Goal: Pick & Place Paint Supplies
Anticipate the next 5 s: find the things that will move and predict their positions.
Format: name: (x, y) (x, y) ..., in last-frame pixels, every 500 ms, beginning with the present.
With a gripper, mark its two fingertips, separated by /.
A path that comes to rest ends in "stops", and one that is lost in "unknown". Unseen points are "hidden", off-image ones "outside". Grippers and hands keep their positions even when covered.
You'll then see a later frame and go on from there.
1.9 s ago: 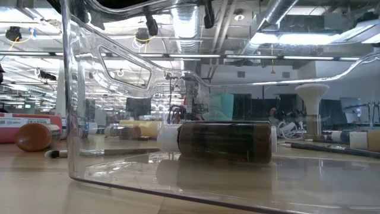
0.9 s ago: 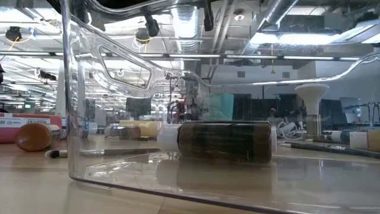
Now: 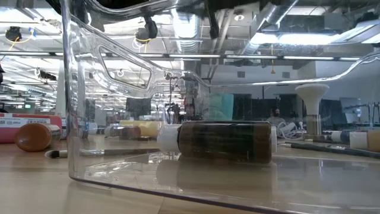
robot's left gripper: outside outside (176, 27)/(176, 27) (175, 31)/(175, 31) (175, 32)/(175, 32) (175, 32)/(175, 32) (175, 27)/(175, 27) (172, 14)/(172, 14) (170, 11)/(170, 11) outside outside
robot's right gripper: (177, 16)/(177, 16) (205, 38)/(205, 38) (221, 58)/(221, 58) (214, 74)/(214, 74) (212, 82)/(212, 82) (212, 81)/(213, 82) (217, 51)/(218, 53) (224, 22)/(224, 26) outside outside (212, 1)/(213, 5)

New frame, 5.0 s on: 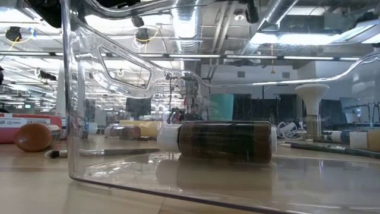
robot's right gripper: (212, 1)/(213, 5) (236, 32)/(239, 36) (270, 54)/(274, 56) (288, 89)/(292, 90) (273, 93)/(280, 95) (300, 110)/(308, 111) (296, 134)/(304, 134) (289, 141)/(296, 141) (299, 150)/(307, 149) (293, 149)/(301, 149) (300, 149)/(300, 149)

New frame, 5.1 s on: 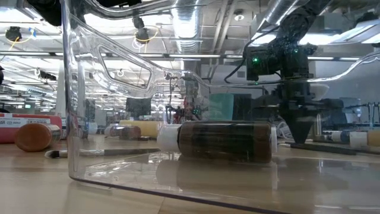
long dark green paintbrush: (337, 148) (337, 146) (313, 129) (282, 114) (259, 102) (244, 89) (229, 77) (224, 90) hidden hidden hidden
black paintbrush with silver ferrule: (317, 148) (317, 148) (318, 148) (321, 149) (324, 149) stops
robot's right gripper: (300, 149)/(301, 149) (300, 148)/(300, 148) (280, 127)/(280, 127) (260, 100)/(260, 100) (241, 77)/(241, 77) (233, 47)/(233, 47) (228, 50)/(228, 50) (221, 64)/(221, 64) (216, 80)/(216, 80) (218, 79)/(220, 80) (217, 79)/(220, 80)

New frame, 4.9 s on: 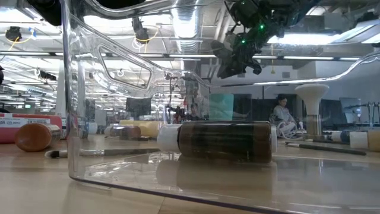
robot's left gripper: outside outside outside outside outside outside outside outside outside (169, 16)/(169, 16) (155, 40)/(155, 40)
robot's right gripper: (218, 80)/(221, 81) (213, 60)/(215, 61) (208, 23)/(210, 26) outside/(208, 1) outside/(210, 6) outside outside outside outside outside outside

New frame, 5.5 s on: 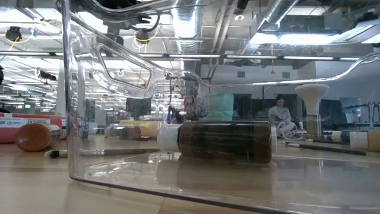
orange-brown paint bottle with white cap: (37, 137) (37, 137) (37, 137) (37, 137) (37, 137) (37, 137) (37, 137) (37, 137) (49, 137) (62, 136) (77, 125)
robot's left gripper: (149, 21)/(149, 21) outside (88, 23)/(88, 23) (22, 74)/(23, 74) (28, 85)/(28, 85) (20, 88)/(37, 87) (7, 117)/(46, 116) (13, 138)/(53, 136) (47, 137)/(69, 135) (61, 136)/(69, 135) (77, 122)/(82, 120)

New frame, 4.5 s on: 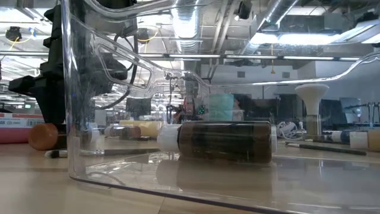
orange-brown paint bottle with white cap: (62, 136) (77, 125) (102, 68) (120, 3) (148, 2) (194, 9) (217, 41) (207, 107) (209, 111) (188, 140) (188, 140)
clear plastic bin: (221, 110) (221, 110) (221, 110) (221, 110) (221, 110) (221, 110) (221, 110) (222, 109) (240, 109) stops
robot's left gripper: (61, 136)/(69, 135) (77, 122)/(82, 120) (94, 70)/(95, 65) outside outside outside (211, 39)/(205, 31) (192, 114)/(185, 112) (200, 115)/(192, 115) (190, 119)/(180, 121) (252, 52)/(247, 46)
robot's right gripper: outside outside outside outside outside outside/(251, 1) outside/(257, 7) (255, 7)/(256, 14) stops

